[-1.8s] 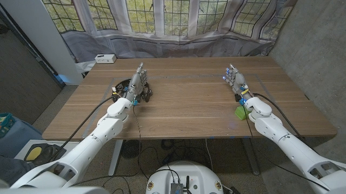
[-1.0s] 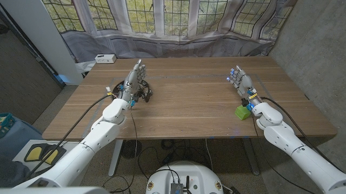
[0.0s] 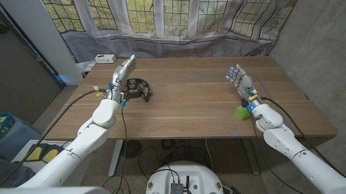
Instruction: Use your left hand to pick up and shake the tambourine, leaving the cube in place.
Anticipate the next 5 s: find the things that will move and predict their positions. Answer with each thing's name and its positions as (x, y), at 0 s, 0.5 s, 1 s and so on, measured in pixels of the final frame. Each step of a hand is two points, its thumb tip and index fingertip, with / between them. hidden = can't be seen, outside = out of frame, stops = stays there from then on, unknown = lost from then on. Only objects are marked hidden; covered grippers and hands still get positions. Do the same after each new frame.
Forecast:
left robot hand: (134, 55)/(135, 58) (129, 54)/(127, 54) (127, 55)/(122, 52) (127, 59)/(120, 52) (127, 63)/(119, 53) (128, 68)/(120, 57) (129, 75)/(123, 64) (128, 80)/(124, 69) (126, 85)/(126, 72) (126, 89)/(127, 77) (128, 91)/(130, 82)

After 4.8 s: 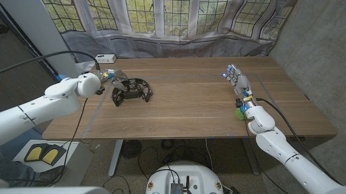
left robot hand: (127, 91)/(129, 81) (129, 92)/(131, 84) (132, 94)/(134, 86) (134, 96)/(136, 89) (134, 97)/(136, 90) (133, 99)/(135, 90) (133, 99)/(134, 91) (132, 98)/(134, 91) (132, 97)/(134, 91) (131, 99)/(133, 92) (129, 93)/(133, 87)

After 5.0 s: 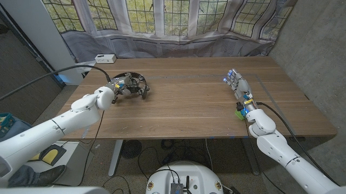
black half-moon tambourine: (129, 86) (132, 79) (135, 71) (138, 63) (142, 56) (135, 49) (110, 45) (81, 53) (69, 65) (74, 53) (103, 40)
left robot hand: (129, 93)/(133, 87) (132, 87)/(136, 79) (135, 81)/(139, 72) (138, 74)/(142, 65) (143, 68)/(146, 57) (139, 60)/(138, 49) (118, 52)/(109, 45) (90, 54)/(80, 53) (77, 64)/(66, 64) (85, 53)/(73, 52) (112, 45)/(102, 41)

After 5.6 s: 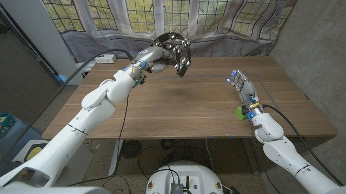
black half-moon tambourine: (168, 54) (162, 50) (156, 46) (150, 41) (125, 42) (98, 51) (83, 65) (67, 68) (69, 52) (121, 30) (151, 39)
left robot hand: (167, 66)/(169, 55) (161, 63)/(164, 52) (156, 60)/(158, 49) (150, 57)/(153, 46) (130, 55)/(124, 45) (106, 53)/(95, 52) (89, 62)/(80, 64) (74, 65)/(63, 67) (81, 53)/(68, 53) (130, 42)/(123, 33) (153, 55)/(156, 44)

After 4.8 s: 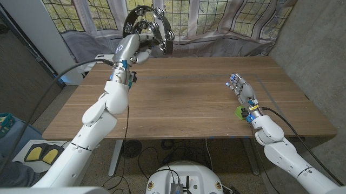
black half-moon tambourine: (148, 31) (157, 51) (157, 61) (153, 65) (149, 67) (148, 70) (145, 73) (143, 76) (142, 79) (142, 83) (144, 87)
left robot hand: (151, 49)/(153, 38) (157, 64)/(161, 53) (157, 72)/(161, 62) (153, 76)/(156, 66) (149, 79)/(153, 69) (148, 81)/(151, 72) (146, 84)/(149, 74) (143, 86)/(148, 76) (142, 88)/(146, 79) (143, 92)/(147, 82) (144, 96)/(149, 86)

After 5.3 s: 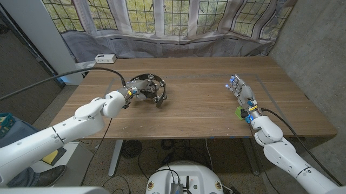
black half-moon tambourine: (145, 90) (148, 92) (147, 95) stops
left robot hand: (145, 98)/(150, 88) (146, 100)/(151, 91) (146, 103)/(150, 94) (146, 105)/(149, 95) (146, 105)/(150, 95) (148, 105)/(150, 95) (149, 104)/(150, 95) (150, 100)/(151, 92) (153, 96)/(152, 88) (156, 90)/(151, 81) (158, 86)/(151, 77)

